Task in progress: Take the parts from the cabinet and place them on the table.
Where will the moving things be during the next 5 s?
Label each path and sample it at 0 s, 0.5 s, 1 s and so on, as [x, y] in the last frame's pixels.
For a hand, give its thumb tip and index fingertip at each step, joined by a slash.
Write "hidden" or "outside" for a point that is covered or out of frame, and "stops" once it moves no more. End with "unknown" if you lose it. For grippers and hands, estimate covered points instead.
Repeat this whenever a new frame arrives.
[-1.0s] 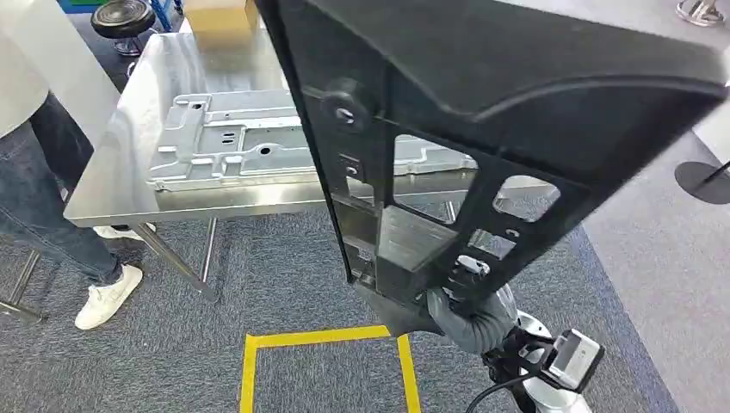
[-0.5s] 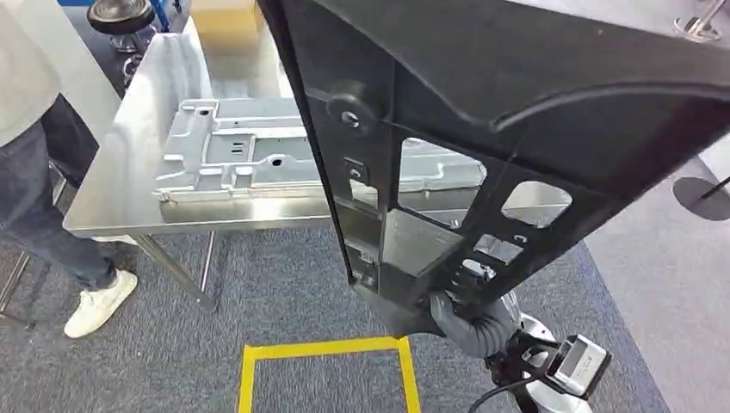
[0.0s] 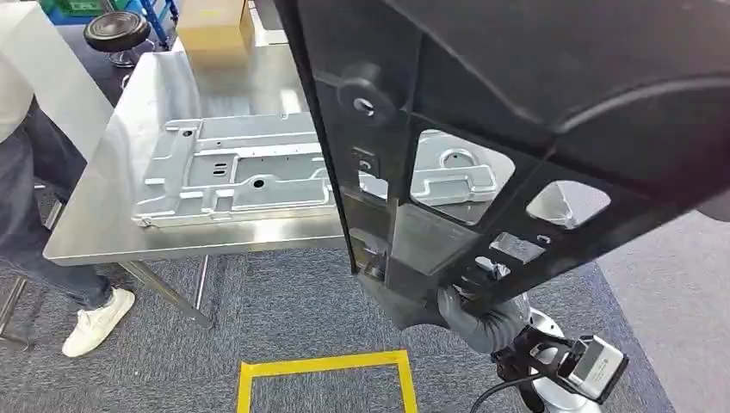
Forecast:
black plastic plate frame: [484, 151] [493, 145] [496, 139] [492, 133] [487, 112] [440, 92] [350, 148] [323, 200] [318, 214] [326, 214] [331, 216]
right robot hand: [444, 290]/[481, 260] [450, 286]/[489, 254] [452, 281]/[491, 248] [452, 274]/[491, 242] [465, 248]/[503, 216] [484, 189]/[507, 149] [425, 198]/[411, 165] [366, 212]/[347, 188] [358, 222]/[338, 202] [357, 212]/[336, 182] [388, 200]/[372, 150]

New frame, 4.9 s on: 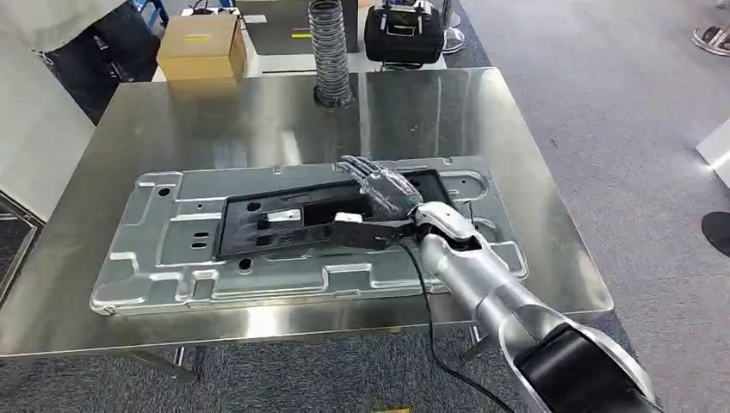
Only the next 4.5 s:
black plastic plate frame: [332, 214] [330, 218] [329, 207] [332, 187] [339, 158] [327, 132] [325, 107] [326, 80] [336, 64] [323, 57]
right robot hand: [356, 203]/[335, 165] [505, 203]/[508, 107] [580, 291]/[602, 182] [620, 344]/[645, 239] [602, 338]/[629, 269] [567, 341]/[597, 293] outside outside outside outside

